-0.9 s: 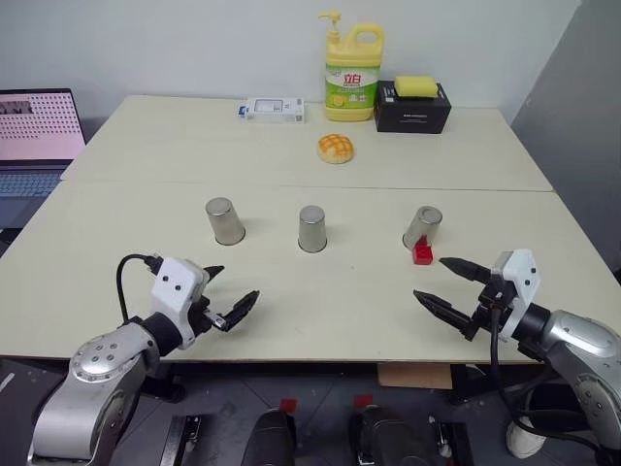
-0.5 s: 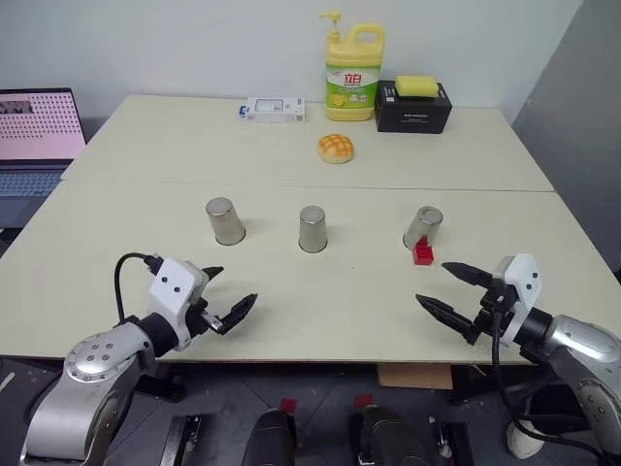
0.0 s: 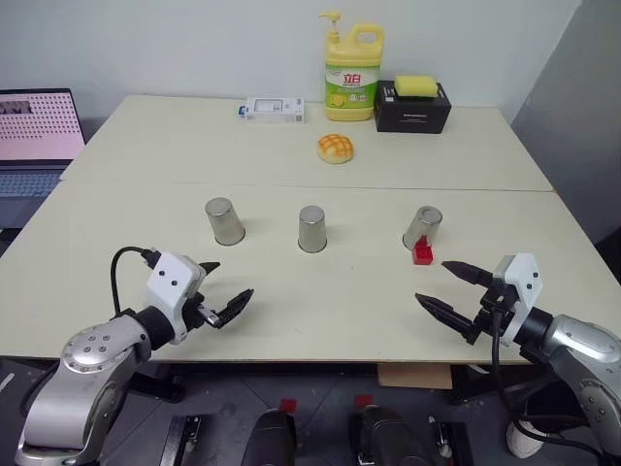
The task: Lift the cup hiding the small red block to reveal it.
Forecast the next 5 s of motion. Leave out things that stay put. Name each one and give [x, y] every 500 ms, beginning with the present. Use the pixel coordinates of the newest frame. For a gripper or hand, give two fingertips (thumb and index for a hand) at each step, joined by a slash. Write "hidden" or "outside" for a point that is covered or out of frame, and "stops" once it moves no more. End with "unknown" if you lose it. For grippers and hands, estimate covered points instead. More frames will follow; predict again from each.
small red block: [422, 254] [422, 254] hidden hidden hidden hidden hidden [303, 225] [302, 224] [297, 234] [294, 242]
steel cup: [422, 228] [422, 228] [410, 232] [398, 236] [349, 233] [314, 230] [314, 230] [300, 208] [280, 200] [273, 212] [271, 219]
steel cup: [311, 229] [311, 229] [314, 224] [316, 219] [370, 228] [410, 235] stops
left gripper: [220, 263]/[254, 289] [221, 262]/[254, 289] [225, 262]/[257, 289] [229, 261]/[260, 289] [263, 241]/[291, 267] [293, 218]/[319, 241] [304, 209]/[329, 229] [290, 190]/[318, 203] [269, 187]/[297, 193] [261, 200]/[290, 205] [259, 209]/[287, 214]
right gripper: [441, 263]/[414, 294] [441, 263]/[415, 294] [441, 264]/[415, 296] [440, 266]/[414, 298] [416, 264]/[393, 301] [396, 264]/[376, 304] [395, 266]/[375, 308] [394, 269]/[374, 310] stops
hand on the left: outside [474, 203]/[448, 191] [406, 216]/[383, 201] [339, 228]/[317, 211] outside outside outside outside outside outside outside
hand on the right: outside outside outside [376, 228]/[382, 250] [488, 202]/[485, 216] [572, 182]/[563, 190] outside outside outside outside outside

